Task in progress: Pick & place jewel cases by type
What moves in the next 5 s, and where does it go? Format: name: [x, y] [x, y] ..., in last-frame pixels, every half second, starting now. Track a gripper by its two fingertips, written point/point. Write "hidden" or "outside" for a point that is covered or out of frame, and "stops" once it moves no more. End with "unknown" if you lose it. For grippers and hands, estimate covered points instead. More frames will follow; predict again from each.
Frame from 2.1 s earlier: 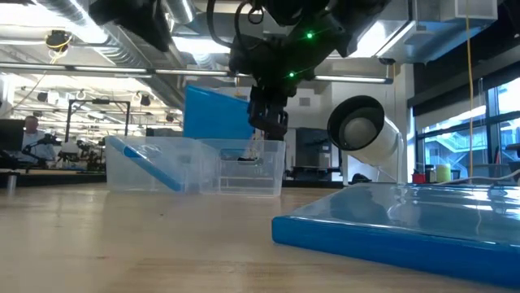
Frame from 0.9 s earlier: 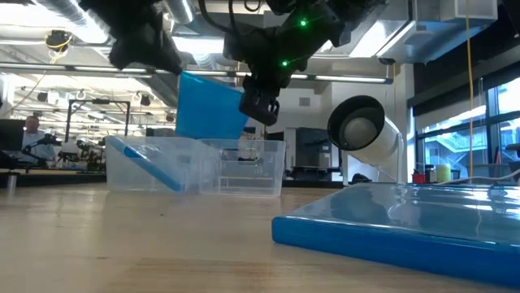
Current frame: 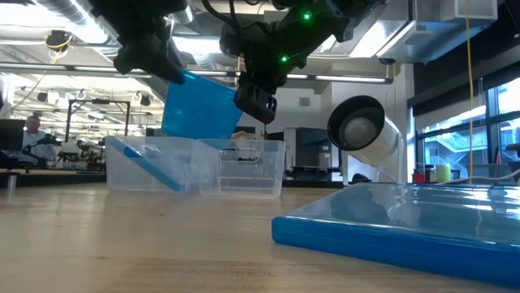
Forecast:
blue translucent disc case: [201, 108] [200, 111] [200, 107] [200, 94] [171, 98] [156, 117] [157, 124] [158, 129] [158, 139] [155, 151] [153, 156]
robot's left gripper: [184, 76]/[183, 84] [181, 80]/[180, 83] [179, 82]/[178, 85] [172, 72]/[169, 75] [141, 69]/[138, 73] [135, 88]/[130, 91] [138, 97]/[133, 100] [138, 104]/[131, 108] [139, 104]/[127, 110] [143, 95]/[130, 104] [153, 77]/[146, 82]
robot's right gripper: [234, 100]/[235, 96] [234, 100]/[235, 96] [229, 97]/[232, 85] [260, 55]/[266, 46] [291, 54]/[299, 51] [286, 57]/[294, 55] [284, 58]/[291, 56] [286, 60]/[292, 58] [287, 62]/[293, 60] [290, 64]/[296, 61] [311, 81]/[311, 82]

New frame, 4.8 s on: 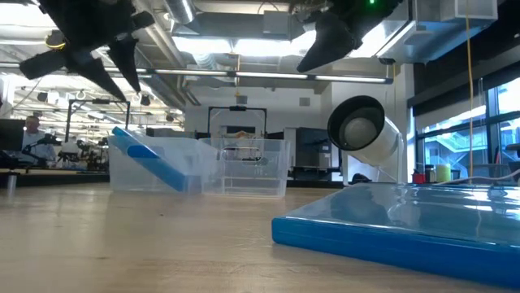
robot's left gripper: [139, 92]/[126, 101] [210, 37]/[203, 34] [257, 108]/[251, 114] [260, 106]/[254, 111] [262, 105]/[255, 109] [264, 103]/[256, 108] [266, 99]/[251, 102] [274, 126]/[253, 139] [296, 167]/[261, 196] [315, 182]/[299, 223] [314, 183]/[299, 223]
robot's right gripper: [297, 71]/[301, 67] [368, 100]/[356, 112] [430, 148]/[414, 163] [414, 151]/[407, 169] [411, 152]/[406, 170] [409, 151]/[405, 169] [403, 151]/[399, 173] [430, 144]/[429, 175] [431, 148]/[433, 178] [439, 176]/[442, 203] [440, 175]/[439, 197]

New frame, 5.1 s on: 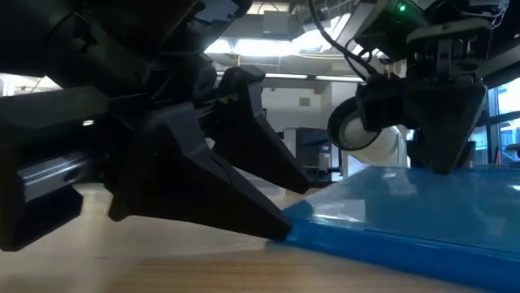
blue translucent disc case: [420, 222] [413, 217] [405, 196] [398, 175] [390, 154] [388, 152] [385, 151] [385, 109] [386, 68] [405, 44] [401, 35]
robot's left gripper: [313, 183]/[298, 224] [314, 179]/[292, 226] [296, 102]/[268, 143] [282, 61]/[258, 97] [251, 11]/[213, 60] [277, 22]/[245, 74] [299, 31]/[264, 87] [345, 41]/[316, 100] [336, 56]/[326, 77] [334, 56]/[328, 70] [315, 48]/[309, 62]
robot's right gripper: [439, 171]/[437, 190] [440, 157]/[438, 173] [432, 151]/[428, 166] [411, 129]/[406, 145] [403, 73]/[395, 92] [396, 72]/[390, 88] [397, 72]/[390, 88] [398, 73]/[391, 89] [399, 72]/[391, 89] [396, 72]/[384, 95] [366, 26]/[351, 64]

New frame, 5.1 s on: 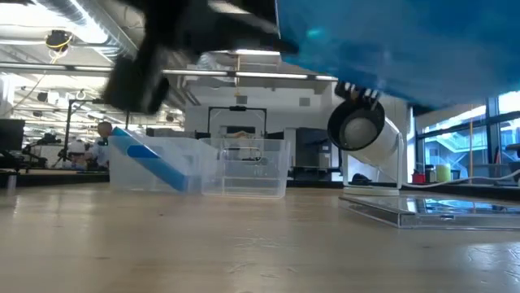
blue translucent disc case: [398, 34] [283, 32] [180, 37] [155, 78] [147, 91] [155, 99] [163, 105] [170, 109] [178, 112] [154, 146] [154, 146]
robot's left gripper: [307, 33]/[301, 46] outside [148, 28]/[144, 32] [130, 62]/[125, 65] [139, 75]/[133, 78] [152, 91]/[146, 93] [163, 106]/[158, 107] [165, 107]/[160, 108] [168, 106]/[162, 108] [166, 105]/[158, 107] [188, 74]/[182, 77]
robot's right gripper: [361, 11]/[345, 48] [381, 5]/[363, 39] [378, 46]/[364, 74] [348, 73]/[341, 91] [343, 75]/[335, 91] [336, 82]/[330, 95] [332, 87]/[328, 97] stops

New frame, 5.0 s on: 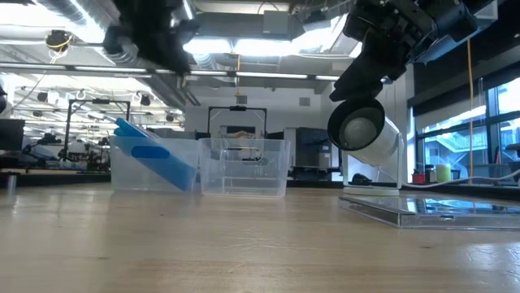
robot's left gripper: [188, 74]/[182, 77] [214, 32]/[204, 28] [284, 85]/[279, 79] [332, 129]/[330, 124] [345, 123]/[347, 116] [352, 102]/[353, 97] [349, 109]/[351, 102] [346, 111]/[353, 95] [333, 132]/[346, 116] [361, 213]/[390, 214] [362, 219]/[399, 227]
robot's right gripper: [333, 88]/[328, 98] [352, 108]/[346, 117] [351, 115]/[343, 119] [423, 160]/[407, 159] [438, 161]/[414, 159] [448, 193]/[421, 188] [460, 197]/[429, 191] [470, 201]/[436, 193] [472, 214]/[438, 205] [475, 216]/[440, 207] [476, 216]/[442, 207]

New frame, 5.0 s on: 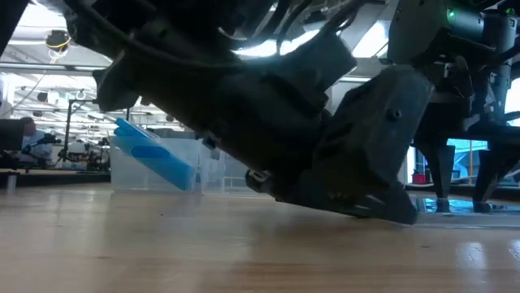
clear CD jewel case: [440, 212] [440, 212] [436, 212] [428, 213] [415, 215] [405, 216] [403, 212] [401, 208] [396, 200] stops
robot's left gripper: [362, 219]/[399, 227] [339, 217]/[368, 233] [320, 244]/[347, 261] [296, 239]/[313, 260] [274, 230]/[278, 253] [270, 232]/[274, 255] [268, 232]/[273, 255] [267, 232]/[273, 255] [267, 230]/[273, 252] [271, 223]/[279, 245] [273, 220]/[282, 240]
robot's right gripper: [476, 216]/[442, 207] [484, 218]/[448, 208] [491, 217]/[454, 207] [499, 220]/[458, 212] [484, 224]/[448, 217] [480, 229]/[446, 221] [477, 209]/[443, 205] [475, 200]/[441, 197] [471, 183]/[438, 183] [467, 181]/[434, 181] [467, 181]/[433, 181]

